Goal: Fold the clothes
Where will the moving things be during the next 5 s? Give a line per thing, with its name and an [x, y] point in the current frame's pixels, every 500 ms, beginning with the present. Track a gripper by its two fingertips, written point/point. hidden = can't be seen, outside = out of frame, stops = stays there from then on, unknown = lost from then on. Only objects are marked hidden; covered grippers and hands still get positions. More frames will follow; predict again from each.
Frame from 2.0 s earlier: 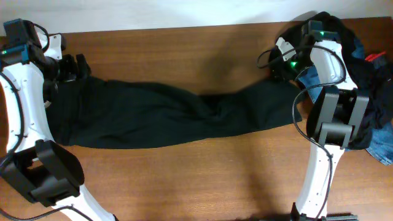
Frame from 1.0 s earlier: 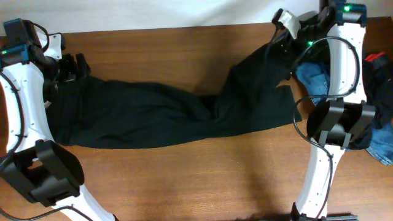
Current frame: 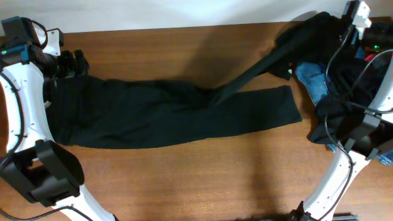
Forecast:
robot's right gripper: [320, 27]/[320, 27] [330, 29]/[330, 29] [332, 44]/[348, 12] [314, 32]/[332, 16] [253, 28]/[283, 27] [252, 36]/[279, 47] [249, 59]/[268, 76] [255, 78]/[262, 84] [264, 85]/[264, 85] [281, 70]/[281, 70] [281, 67]/[281, 67]

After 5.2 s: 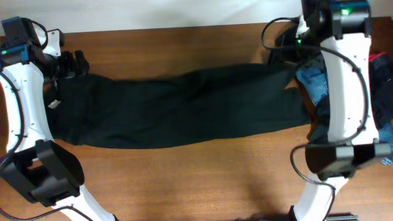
black trousers: [177, 108] [168, 114] [169, 114] [169, 114] [170, 114] [170, 114] [171, 113] [173, 114] stops
robot's left gripper: [58, 73]/[88, 66] [58, 73]/[88, 66] [56, 74]/[86, 67] [56, 74]/[86, 67] [56, 74]/[86, 67] [56, 74]/[86, 67] [56, 74]/[86, 67] [56, 74]/[86, 67] [57, 80]/[87, 73] [64, 100]/[93, 92] [50, 94]/[78, 88]
robot's right gripper: [288, 63]/[288, 63] [272, 108]/[287, 112] [291, 96]/[310, 103] [281, 86]/[296, 89] [292, 95]/[305, 99] [299, 99]/[299, 99] [315, 84]/[315, 84] [324, 113]/[326, 114] [306, 94]/[334, 106] [306, 85]/[335, 96] [306, 85]/[335, 96]

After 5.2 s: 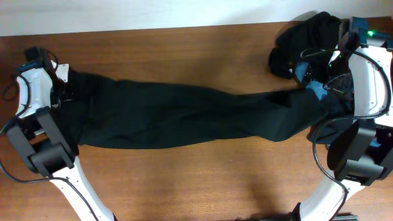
black trousers: [174, 114] [173, 114] [156, 110] [149, 110] [145, 111] [143, 111] [141, 111] [138, 113] [169, 108] [183, 103] [178, 102]
robot's left gripper: [58, 100]/[84, 96] [73, 97]/[74, 97] [43, 86]/[44, 86] [20, 96]/[46, 90] [24, 93]/[53, 81] [50, 76]/[79, 66] [51, 70]/[81, 60] stops
robot's right gripper: [306, 85]/[335, 96] [306, 86]/[335, 97] [306, 86]/[335, 97] [305, 84]/[334, 95] [281, 97]/[304, 106] [272, 99]/[294, 108] [259, 96]/[279, 103] [258, 106]/[258, 106] [287, 90]/[287, 90] [314, 57]/[314, 57] [226, 63]/[226, 63]

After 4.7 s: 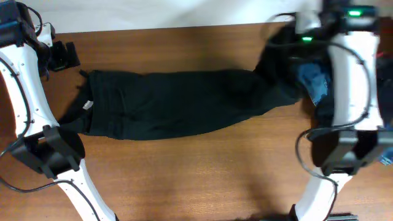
black trousers: [187, 101] [172, 103] [159, 104] [157, 105] stops
robot's left gripper: [48, 71]/[79, 62] [48, 71]/[79, 62] [48, 71]/[79, 62] [48, 71]/[79, 62] [48, 71]/[79, 62] [48, 71]/[79, 62] [45, 72]/[75, 62] [45, 77]/[74, 65] [73, 94]/[92, 81] [89, 96]/[105, 87] [82, 99]/[101, 91]
robot's right gripper: [278, 54]/[279, 54] [207, 76]/[208, 76] [181, 83]/[181, 83] [170, 81]/[170, 81] [137, 103]/[160, 91] [133, 106]/[157, 94] [121, 121]/[142, 108] [143, 87]/[168, 76] [208, 67]/[237, 61] [218, 73]/[248, 65] [219, 73]/[249, 66]

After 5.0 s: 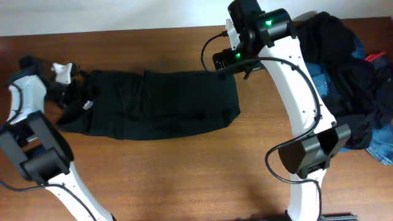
black trousers: [155, 105] [155, 105] [155, 105] [156, 104] [158, 103] [133, 91] [150, 83] [191, 84] [176, 81] [167, 82] [156, 85]
robot's left gripper: [82, 99]/[101, 91] [62, 104]/[82, 95] [68, 107]/[87, 97] [99, 103]/[113, 93] [118, 103]/[118, 103] [90, 71]/[90, 71] [117, 56]/[117, 56] [176, 49]/[177, 50] [135, 52]/[136, 52] [125, 60]/[125, 60] [112, 63]/[113, 63]
robot's right gripper: [219, 73]/[249, 66] [219, 74]/[249, 66] [219, 74]/[249, 66] [219, 74]/[249, 66] [219, 74]/[249, 66] [224, 72]/[254, 64] [247, 62]/[277, 61] [253, 61]/[283, 61] [251, 63]/[273, 64] [224, 78]/[224, 78] [240, 74]/[240, 74]

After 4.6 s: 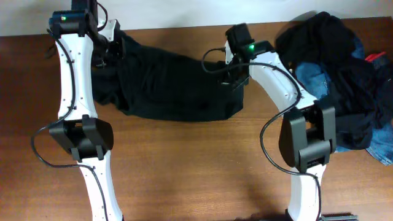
black trousers: [166, 83] [153, 86] [149, 87] [163, 84] [181, 85] [183, 84] [187, 84] [195, 84] [200, 83] stops
robot's left gripper: [124, 62]/[125, 62] [109, 63]/[110, 63] [107, 63]/[108, 63] [132, 54]/[133, 54] [178, 48]/[179, 49] [180, 49]/[181, 49] [185, 48]/[186, 48] [192, 49]/[193, 49] [220, 64]/[227, 67] [232, 66]/[257, 80] [153, 18]/[185, 23]
robot's right gripper: [221, 81]/[221, 81] [239, 74]/[239, 74] [220, 76]/[220, 76] [210, 89]/[210, 89] [209, 89]/[209, 89] [209, 88]/[209, 88] [200, 60]/[217, 69] [259, 18]/[274, 34] [270, 23]/[286, 38] [269, 26]/[285, 41] [255, 34]/[272, 48]

